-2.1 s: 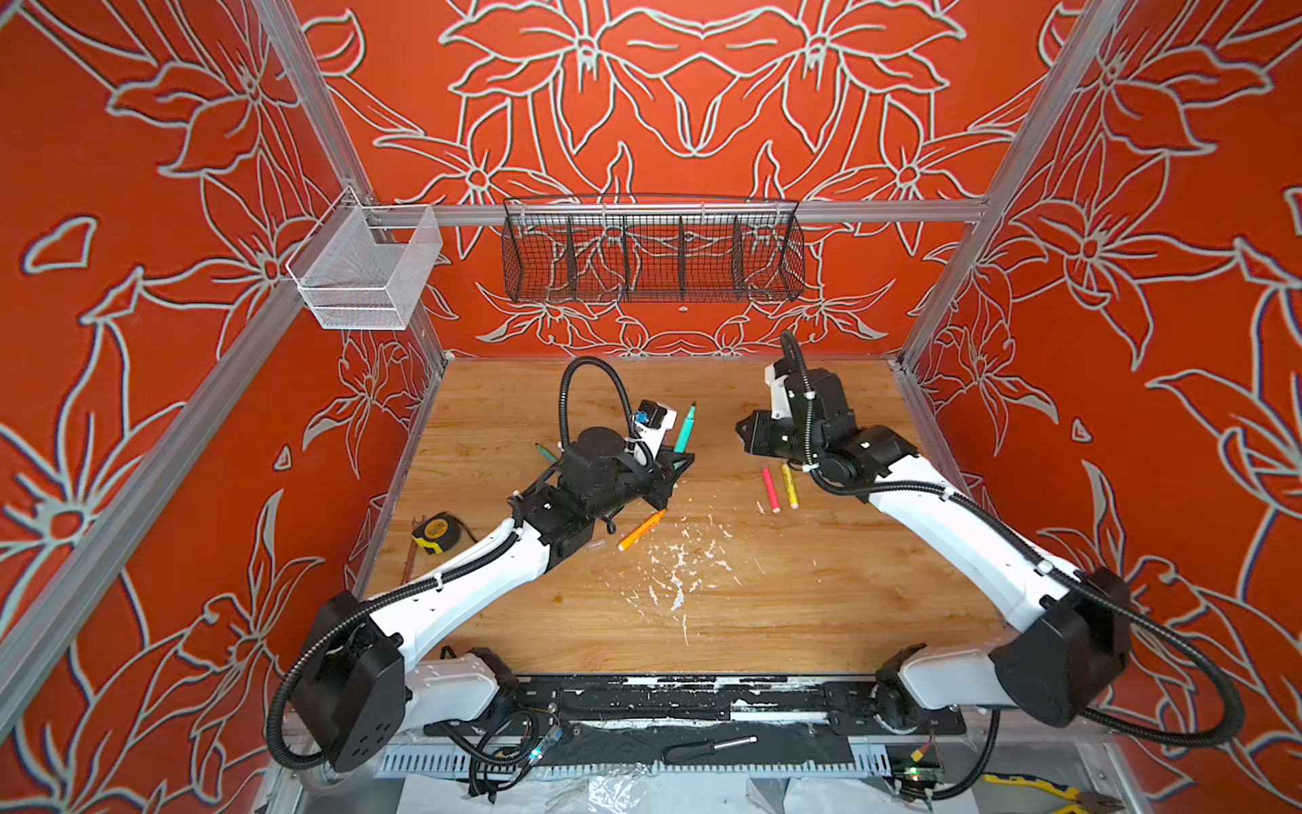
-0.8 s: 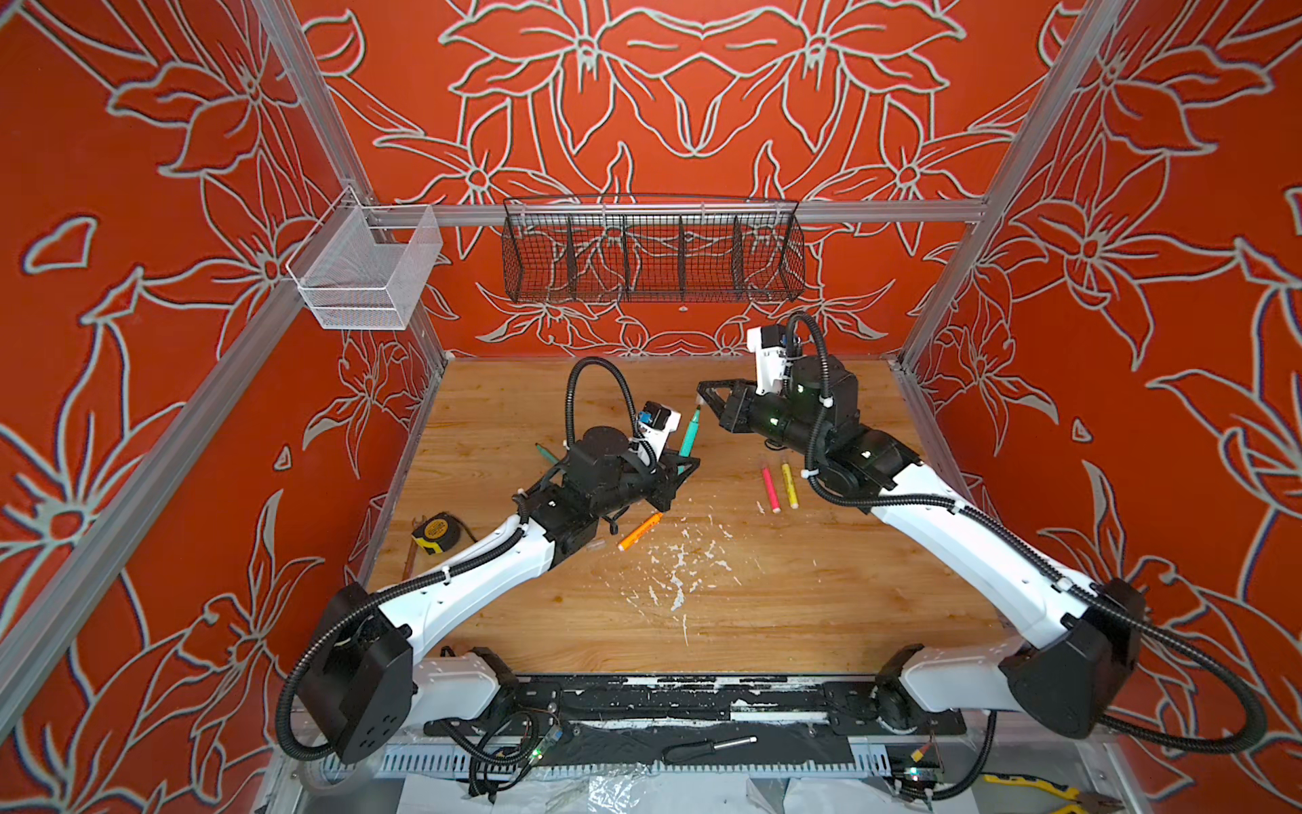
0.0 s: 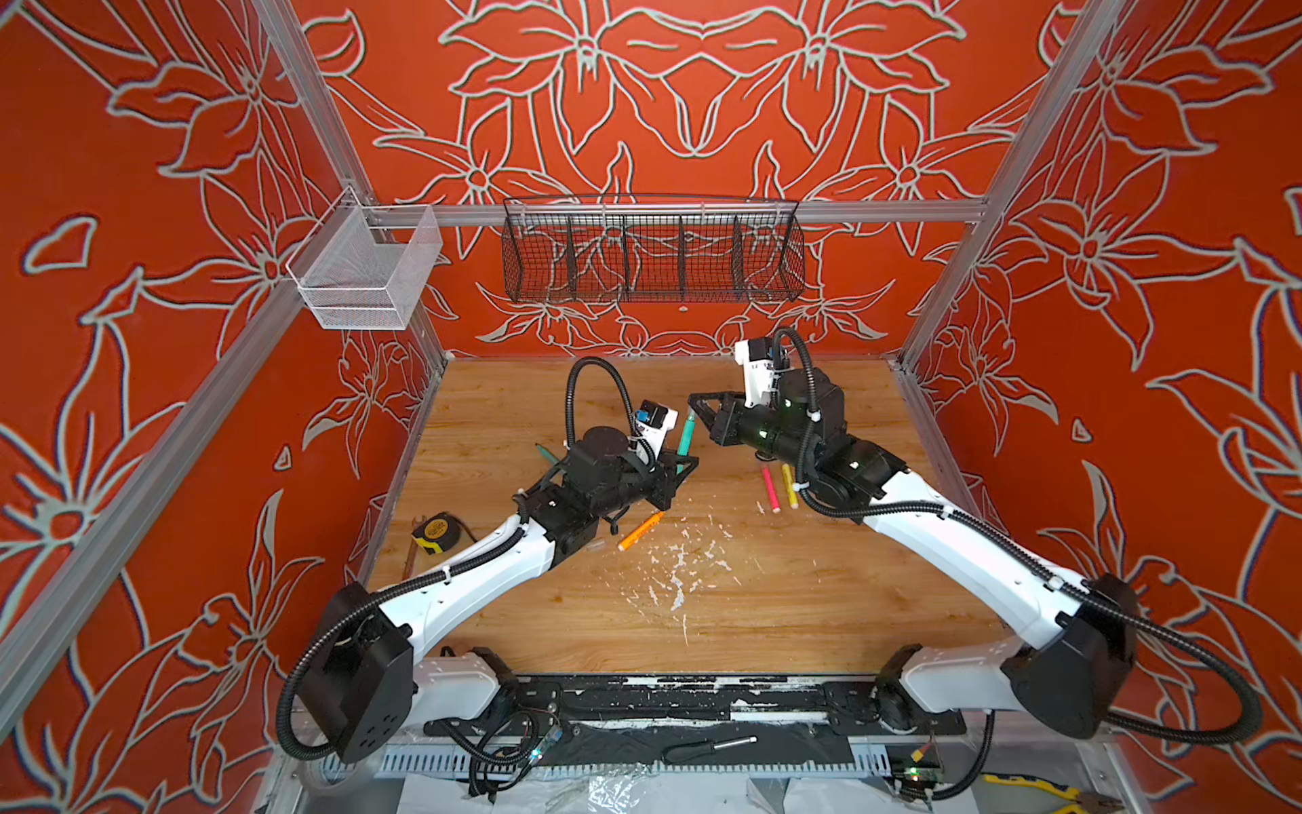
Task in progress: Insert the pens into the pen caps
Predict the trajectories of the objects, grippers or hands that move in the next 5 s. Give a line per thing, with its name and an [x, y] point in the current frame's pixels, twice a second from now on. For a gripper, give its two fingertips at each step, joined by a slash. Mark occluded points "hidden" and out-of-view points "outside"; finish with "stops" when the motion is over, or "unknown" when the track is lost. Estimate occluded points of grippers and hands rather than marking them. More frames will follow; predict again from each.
teal pen: [686, 438] [684, 438] [687, 436] [692, 436] [695, 439] [692, 440] [695, 441] [697, 442] [699, 435] [695, 422] [689, 408]
left gripper: [692, 464]/[677, 456] [692, 462]/[675, 456] [693, 462]/[679, 454] [696, 465]/[682, 456] [699, 468]/[685, 460] [696, 466]/[682, 458] [701, 466]/[687, 458] [703, 468]/[689, 460] [706, 462]/[691, 453] [703, 448]/[688, 440] [700, 432]/[684, 426]
right gripper: [690, 399]/[692, 407] [686, 407]/[688, 415] [696, 405]/[698, 413] [711, 377]/[717, 393] [708, 393]/[713, 402] [710, 407]/[714, 415] [699, 398]/[704, 408] stops

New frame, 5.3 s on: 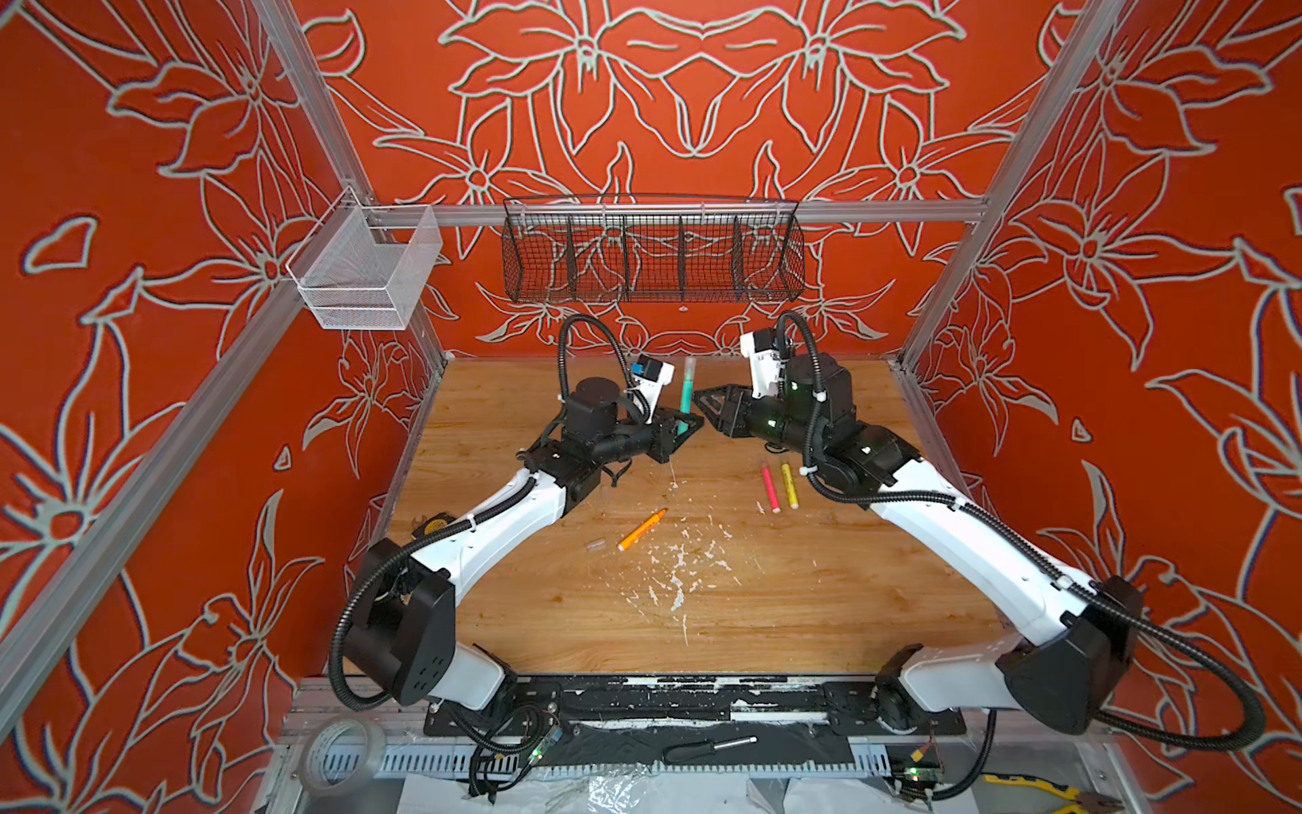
teal pen: [686, 399] [677, 407] [675, 402] [716, 400] [743, 444] [747, 485] [752, 498] stops
clear pen cap: [690, 366] [678, 375] [676, 370] [723, 365] hidden hidden hidden hidden [745, 470] stops
left gripper: [698, 423]/[681, 417] [692, 433]/[674, 426] [686, 431]/[669, 422] [681, 427]/[653, 418] [648, 419]/[626, 414] [626, 415]/[612, 414] [621, 415]/[607, 415] [616, 415]/[602, 413] [599, 428]/[581, 426] [562, 465]/[536, 474] [571, 467]/[546, 480]
right gripper: [696, 395]/[698, 409] [682, 392]/[685, 406] [671, 403]/[673, 414] [710, 396]/[714, 406] [736, 435]/[747, 441] [740, 474]/[755, 478] [744, 486]/[761, 488] [743, 474]/[762, 477] [741, 461]/[759, 465] [733, 456]/[748, 460] [731, 458]/[745, 464]

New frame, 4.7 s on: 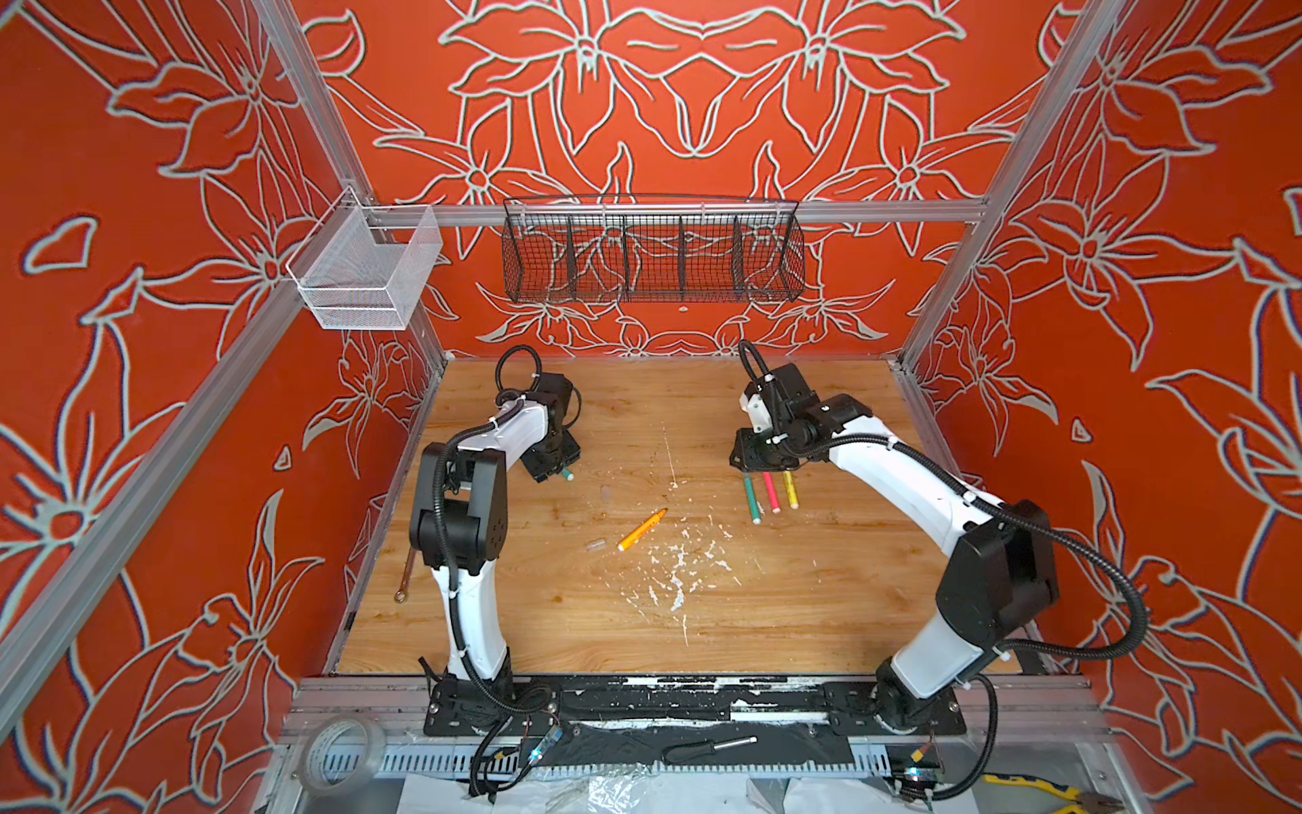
green pen: [553, 460] [553, 460] [551, 462] [549, 460] hidden [665, 440] [674, 440] [684, 440] [680, 437] [672, 433] [627, 409]
left gripper: [568, 464]/[541, 478] [570, 470]/[548, 480] [564, 475]/[552, 479] [567, 469]/[555, 473] [602, 454]/[591, 455] [667, 464]/[657, 458] [676, 464]/[665, 457] [684, 464]/[672, 456] [683, 462]/[670, 454] [679, 461]/[667, 453] [637, 440]/[625, 433]
right gripper: [732, 460]/[747, 464] [731, 458]/[745, 464] [732, 458]/[747, 464] [730, 457]/[743, 461] [717, 452]/[725, 457] [694, 431]/[700, 440] [686, 430]/[692, 439] [679, 430]/[685, 438] [672, 429]/[678, 438] stops

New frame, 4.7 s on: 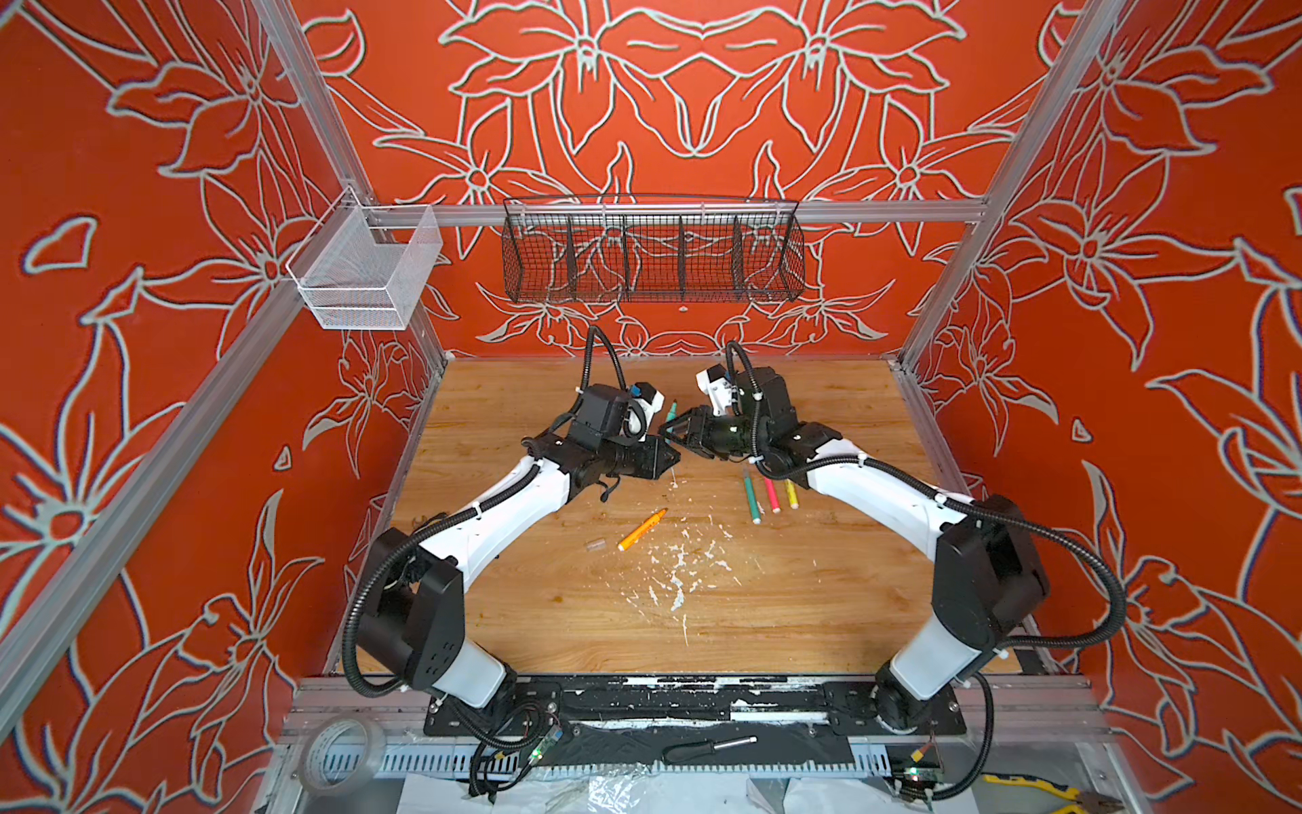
green pen: [669, 431] [598, 395] [539, 387] [523, 389] [523, 389] [532, 390] [557, 392] [590, 397] [617, 407] [635, 419] [645, 431]
clear pen cap: [602, 492] [602, 492] [602, 492] [602, 492] [602, 492] [616, 492] [635, 490] hidden hidden hidden hidden
left gripper: [677, 460]/[665, 452] [610, 427]/[598, 421] [565, 419]/[550, 414] [555, 425]/[539, 419] [551, 423]/[535, 417] [558, 421]/[542, 416] [576, 418]/[559, 415] [605, 421]/[589, 419] [630, 432]/[613, 430] [647, 445]/[629, 441] [655, 458]/[637, 452]
right gripper: [663, 427]/[669, 438] [663, 433]/[671, 444] [609, 489]/[623, 493] [590, 499]/[610, 497] [590, 503]/[608, 499] [609, 497]/[621, 495] [652, 505]/[664, 503] [692, 519]/[705, 518] [701, 521]/[713, 521] stops

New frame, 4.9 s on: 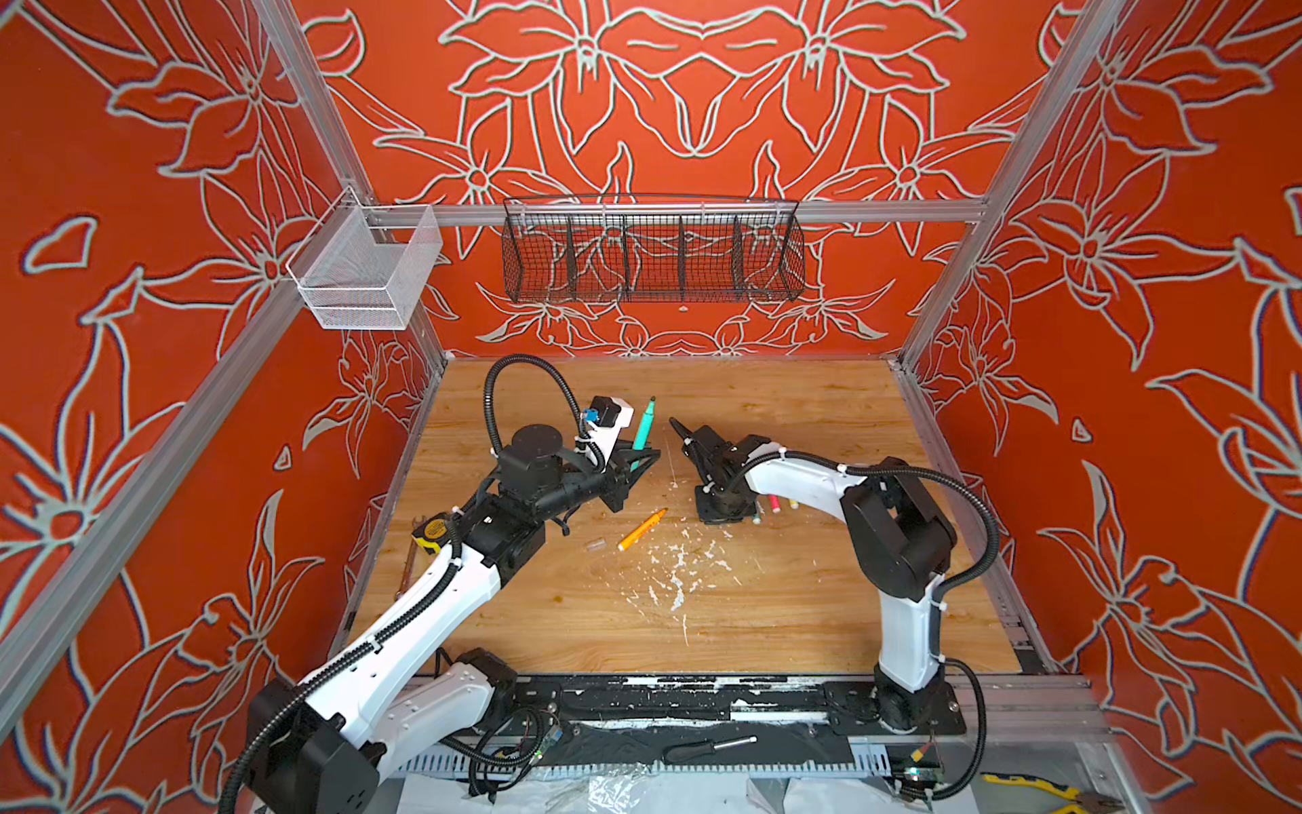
green pen: [643, 429] [656, 440] [667, 448] [675, 455] [684, 460] [685, 460] [685, 458] [684, 456] [680, 450] [685, 448] [694, 451]
left gripper: [653, 456]/[635, 450] [663, 465]/[646, 459] [673, 473]/[657, 467] [683, 480]/[667, 473] [690, 486]/[674, 478] [692, 486]/[675, 478] [692, 484]/[674, 476] [692, 483]/[674, 474] [688, 477]/[672, 469] [692, 474]/[676, 468] [700, 476]/[684, 469]
right gripper: [704, 519]/[716, 519] [714, 495]/[722, 499] [718, 458]/[723, 465] [712, 411]/[714, 419] [702, 405]/[706, 413] [695, 412]/[697, 420] [694, 416]/[696, 424] [692, 420]/[694, 429] [701, 431]/[698, 440] [733, 422]/[723, 432] [728, 399]/[726, 407]

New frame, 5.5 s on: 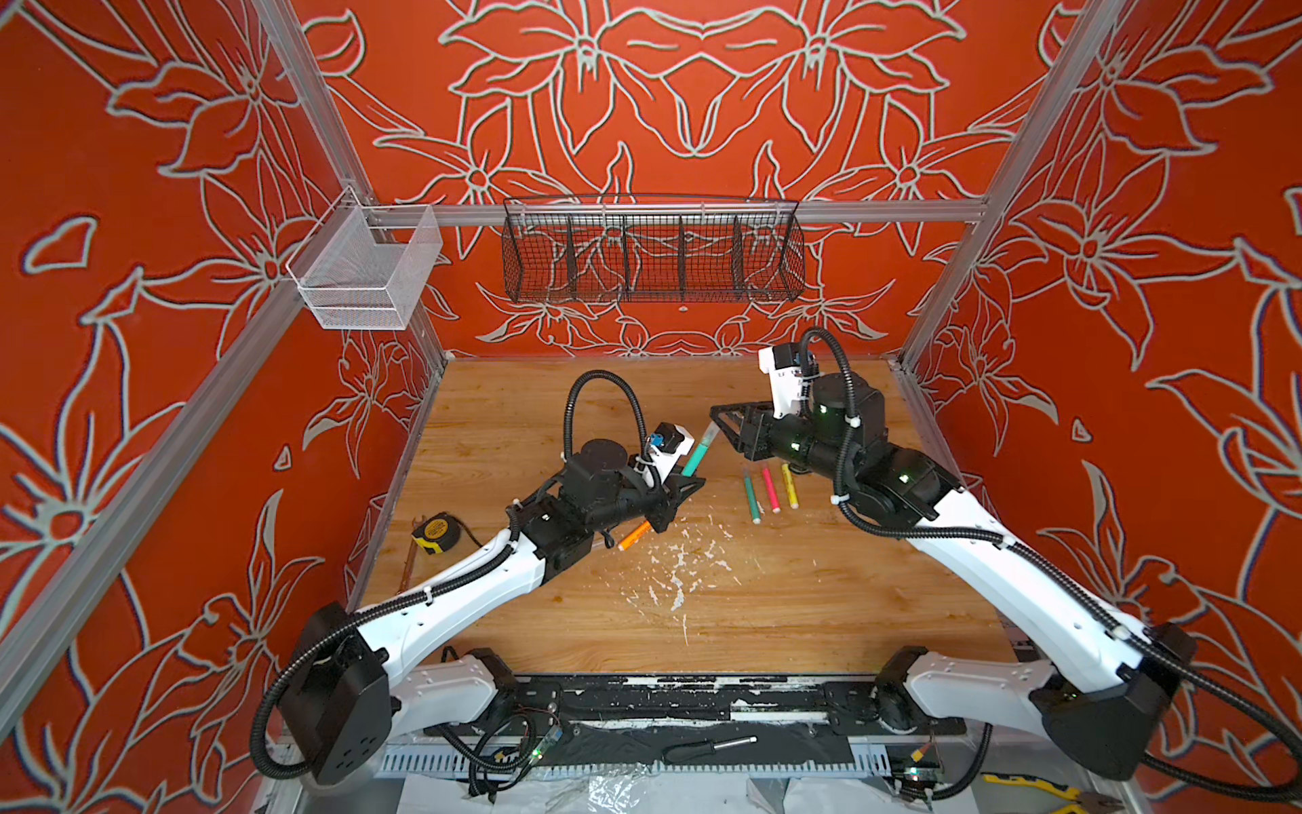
green pen: [696, 458] [696, 459] [698, 459] [698, 458] [701, 453] [712, 445] [712, 442] [712, 442] [715, 424] [697, 424] [693, 428]
clear pen cap: [712, 429] [712, 432] [712, 430] [713, 430] [716, 424] [726, 417] [726, 415] [728, 413] [728, 391] [705, 389] [699, 394]
left gripper: [700, 484]/[684, 476] [701, 486]/[684, 478] [702, 484]/[686, 477] [702, 483]/[687, 476] [706, 477]/[691, 469] [716, 470]/[702, 462] [716, 468]/[702, 460] [716, 468]/[702, 460] [719, 452]/[703, 444] [709, 451]/[689, 442] [702, 456]/[685, 447]
right gripper: [712, 409]/[716, 417] [711, 410]/[714, 419] [705, 412]/[709, 422] [703, 415]/[709, 426] [708, 410]/[714, 420] [720, 403]/[724, 415] [720, 401]/[725, 413] [722, 403]/[726, 415] [717, 401]/[721, 414] [706, 425]/[708, 437] [693, 435]/[697, 447]

